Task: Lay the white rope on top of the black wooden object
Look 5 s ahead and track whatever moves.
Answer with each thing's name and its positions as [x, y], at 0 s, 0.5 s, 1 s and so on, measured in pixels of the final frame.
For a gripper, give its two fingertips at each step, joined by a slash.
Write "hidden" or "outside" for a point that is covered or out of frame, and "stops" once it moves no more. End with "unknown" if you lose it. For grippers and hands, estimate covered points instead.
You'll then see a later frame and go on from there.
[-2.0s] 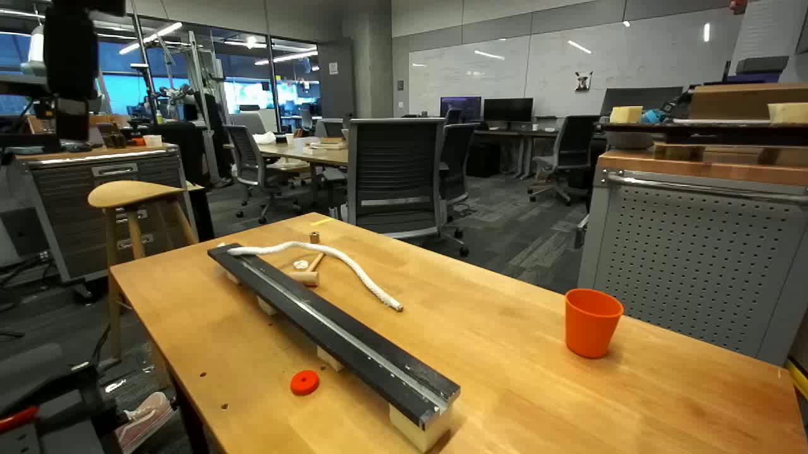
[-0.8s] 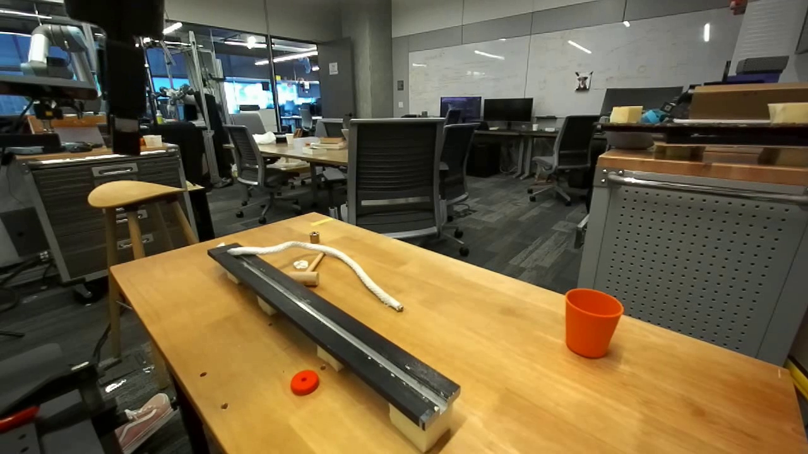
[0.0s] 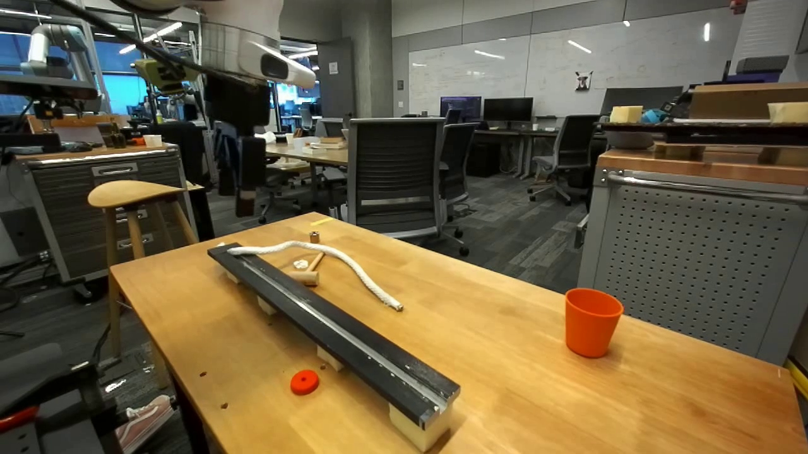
white rope: [328, 255] [328, 255] [328, 255] [328, 255] [328, 255] [328, 255] [328, 255] [329, 255] [333, 258] [338, 262] [343, 266]
gripper: [244, 215]/[226, 197] [286, 238]/[268, 221] [313, 252]/[297, 235] [323, 259]/[314, 241] [335, 270]/[334, 253] [353, 287]/[358, 269] [378, 296]/[387, 278] [383, 301]/[395, 283] [390, 297]/[396, 288] [398, 298]/[400, 296] [422, 296]/[424, 294]

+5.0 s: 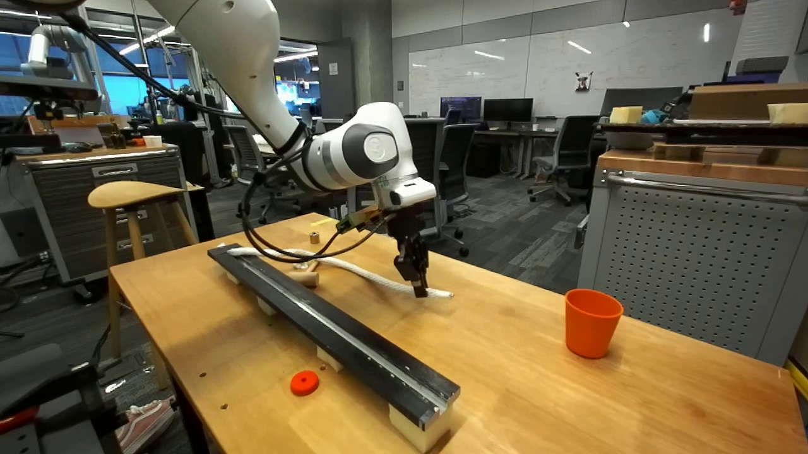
white rope: [343, 266] [347, 278] [351, 270] [329, 289] [313, 311] [324, 327] [326, 329] [329, 331] [331, 333] [334, 331] [338, 329]
gripper: [422, 296]/[424, 294] [436, 283]/[437, 281] [434, 276]/[436, 274] [398, 302]/[400, 300] [361, 328]/[364, 326] [381, 372]/[386, 369] [384, 393]/[388, 389] [395, 381]/[399, 378] [403, 385]/[408, 381] [410, 388]/[415, 385] [412, 386]/[417, 383]

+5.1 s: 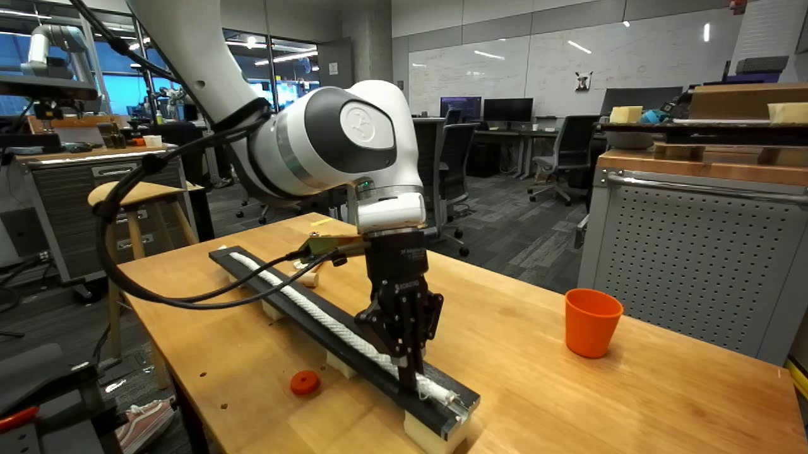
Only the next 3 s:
gripper: [412, 386]/[417, 383] [416, 382]/[421, 379] [424, 382]/[430, 378] [425, 382]/[431, 378] [420, 391]/[455, 369] [416, 326]/[449, 299] [401, 271]/[423, 247]

